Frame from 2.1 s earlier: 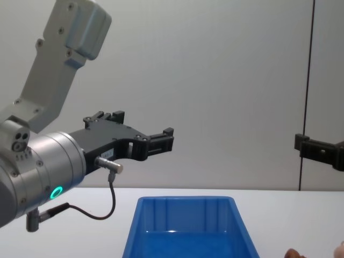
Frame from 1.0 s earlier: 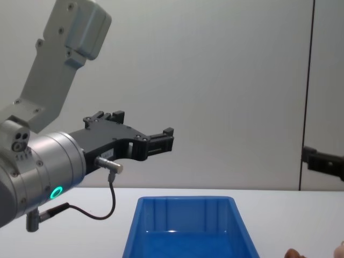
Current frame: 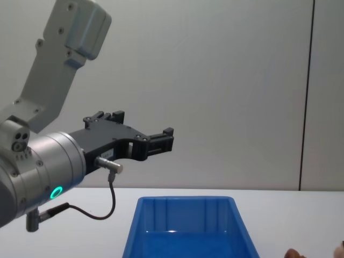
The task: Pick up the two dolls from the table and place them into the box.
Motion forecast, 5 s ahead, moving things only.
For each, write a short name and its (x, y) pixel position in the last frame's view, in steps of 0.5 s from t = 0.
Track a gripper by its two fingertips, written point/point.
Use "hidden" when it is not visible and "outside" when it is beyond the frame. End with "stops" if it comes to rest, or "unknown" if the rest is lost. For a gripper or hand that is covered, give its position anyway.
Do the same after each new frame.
pink toy pig: (341, 253) (341, 253) (341, 252) (339, 239) (321, 204) (272, 195) (210, 238) (183, 254) (179, 253) stops
right gripper: (343, 246)/(343, 228) outside outside outside (319, 222)/(333, 212) (270, 198)/(296, 189) (215, 205)/(243, 191) (201, 209)/(236, 192) (216, 210)/(260, 193) (252, 232)/(298, 214) (274, 250)/(321, 235)

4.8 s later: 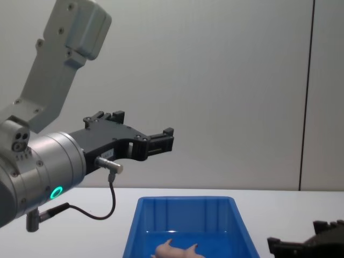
pink toy pig: (179, 253) (179, 253) (179, 253) (179, 253) (179, 253) (179, 253) (176, 250) (172, 241) stops
brown toy lion: hidden (295, 256) (295, 256) (298, 254) (291, 223) (250, 177) (203, 243) (196, 255) stops
left gripper: (120, 116)/(169, 134) (120, 116)/(169, 134) (120, 116)/(169, 134) (120, 116)/(169, 134) (120, 116)/(169, 134) (120, 116)/(169, 134) (120, 116)/(169, 134) (120, 116)/(169, 134) (120, 116)/(169, 134) (108, 121)/(158, 140) (69, 153)/(122, 174)
right gripper: (273, 245)/(319, 226) (277, 257)/(324, 248) (286, 257)/(318, 256) (292, 257)/(316, 256) (282, 226)/(307, 218) (242, 181)/(268, 170) (192, 189)/(222, 175) (199, 192)/(241, 173) (246, 194)/(289, 175) (274, 195)/(317, 177) (283, 195)/(326, 177)

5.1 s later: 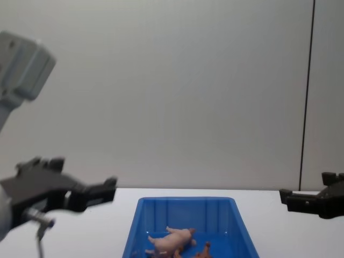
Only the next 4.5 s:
round blue toy: hidden hidden hidden hidden hidden hidden hidden (118, 211) (157, 192) hidden
left gripper: (59, 163)/(112, 184) (27, 224)/(80, 247) (41, 252)/(92, 257) outside outside outside outside (111, 203)/(138, 218) (155, 177)/(183, 200) (162, 163)/(202, 195)

